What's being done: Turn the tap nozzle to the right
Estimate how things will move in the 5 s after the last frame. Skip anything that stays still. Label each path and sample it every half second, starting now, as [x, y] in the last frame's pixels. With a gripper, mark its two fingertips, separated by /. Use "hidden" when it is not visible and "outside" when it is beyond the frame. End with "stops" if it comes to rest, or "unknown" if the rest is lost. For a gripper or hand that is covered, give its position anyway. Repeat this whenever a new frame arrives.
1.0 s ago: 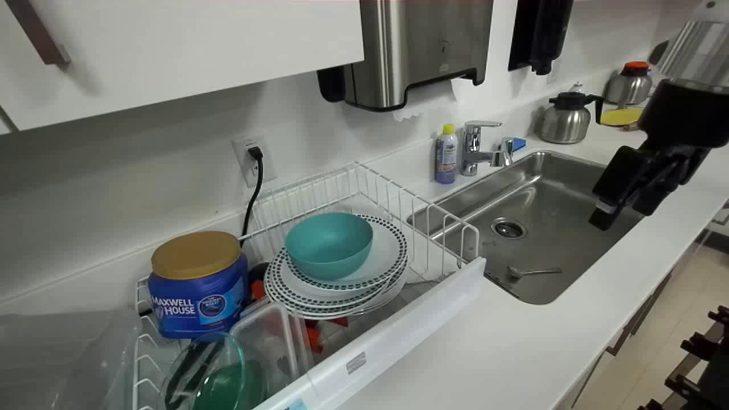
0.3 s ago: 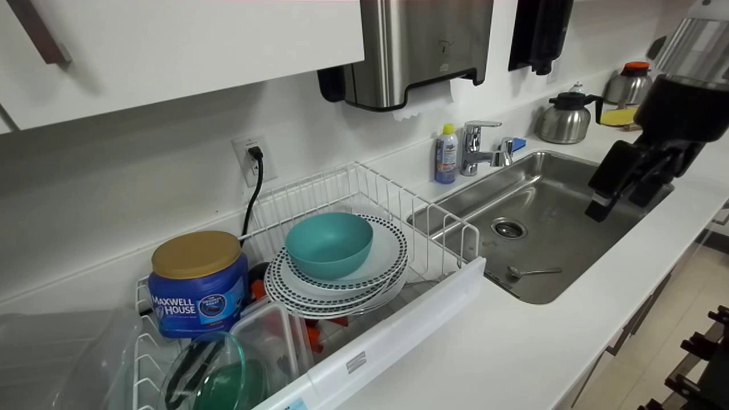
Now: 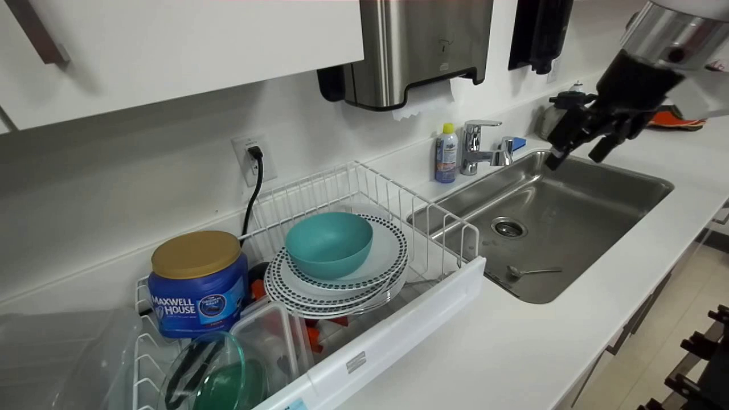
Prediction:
gripper: [593, 161]/[553, 169] [558, 132]/[519, 137] [557, 123]/[517, 128] [545, 122]/[507, 128] [526, 140]/[491, 144] [518, 145]/[485, 148] [513, 148]/[481, 152] [506, 155]/[489, 156] [508, 154]/[493, 156] [520, 150]/[506, 153] [526, 149]/[512, 152]

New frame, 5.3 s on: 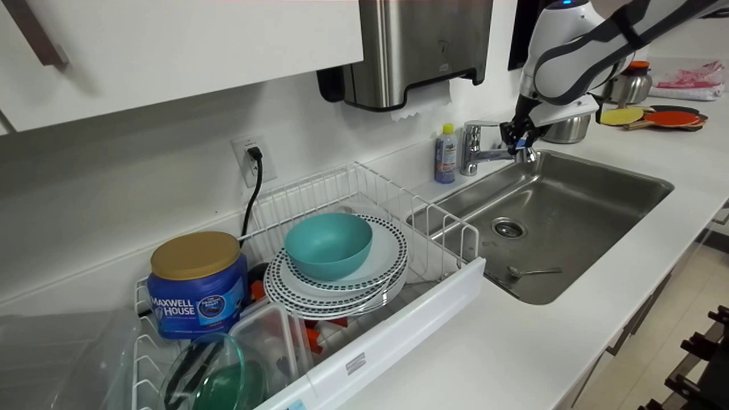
chrome tap nozzle: [507, 154] [510, 152] [514, 150] [518, 148] [519, 147] stops
gripper: [525, 149]/[511, 153] [529, 148]/[516, 152] [538, 144]/[526, 149] [544, 140]/[534, 145] [545, 139]/[536, 144] [546, 137]/[538, 142] [547, 134]/[542, 138] [547, 133]/[542, 138] [549, 133]/[542, 137] [570, 124]/[554, 131] [582, 107]/[562, 113]

